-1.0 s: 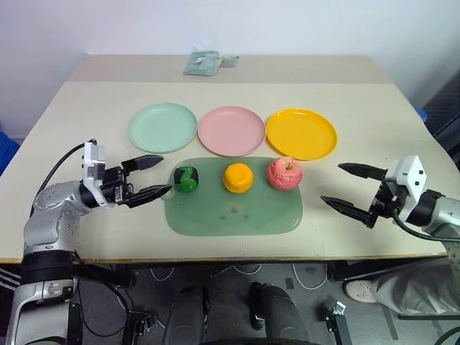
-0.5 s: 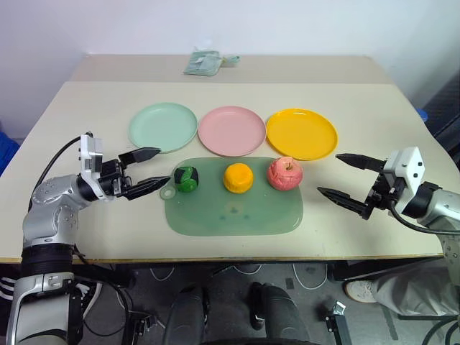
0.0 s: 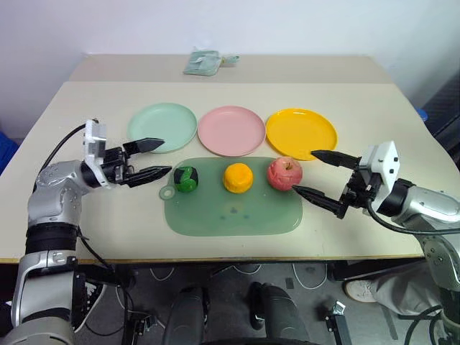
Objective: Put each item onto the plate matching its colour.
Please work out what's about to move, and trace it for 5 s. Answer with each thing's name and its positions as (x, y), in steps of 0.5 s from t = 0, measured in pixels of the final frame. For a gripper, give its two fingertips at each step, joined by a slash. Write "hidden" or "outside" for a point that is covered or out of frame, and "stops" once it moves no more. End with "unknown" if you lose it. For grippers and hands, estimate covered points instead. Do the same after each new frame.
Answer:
green toy pepper with black patches: (186, 179) (186, 179) (186, 179) (152, 115) (150, 123) (153, 136) (154, 141) stops
yellow-orange round fruit: (238, 178) (238, 178) (238, 178) (238, 178) (237, 178) (235, 178) (236, 169) (240, 145) (244, 122) (270, 101) (274, 113)
left gripper: (165, 142)/(172, 167) (189, 162)/(196, 188) (203, 171)/(208, 188) (162, 105)/(178, 111) (173, 116)/(183, 124) (190, 129)/(200, 147) (192, 129)/(202, 153) (184, 128)/(195, 152) (177, 128)/(189, 152) (177, 128)/(188, 151) (180, 134)/(187, 160)
right gripper: (310, 152)/(292, 186) (284, 155)/(267, 193) (281, 157)/(264, 195) (284, 134)/(263, 172) (279, 121)/(255, 157) (268, 122)/(245, 156) (257, 124)/(236, 154) (256, 113)/(234, 138) (255, 102)/(232, 123) (276, 94)/(256, 110) (281, 119)/(263, 141)

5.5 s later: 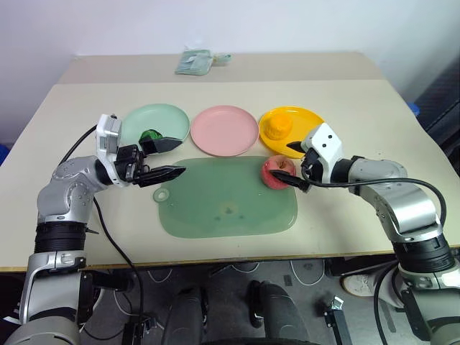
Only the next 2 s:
pink-red apple: (279, 172) (264, 160) (245, 144) (229, 132) (231, 132)
left gripper: (183, 141)/(186, 168) (175, 142)/(183, 167) (162, 139)/(176, 161) (154, 135)/(172, 157) (179, 148)/(190, 175)
right gripper: (286, 144)/(270, 172) (270, 139)/(254, 162) (250, 129)/(235, 147) (241, 103)/(218, 122) (307, 165)/(293, 200)

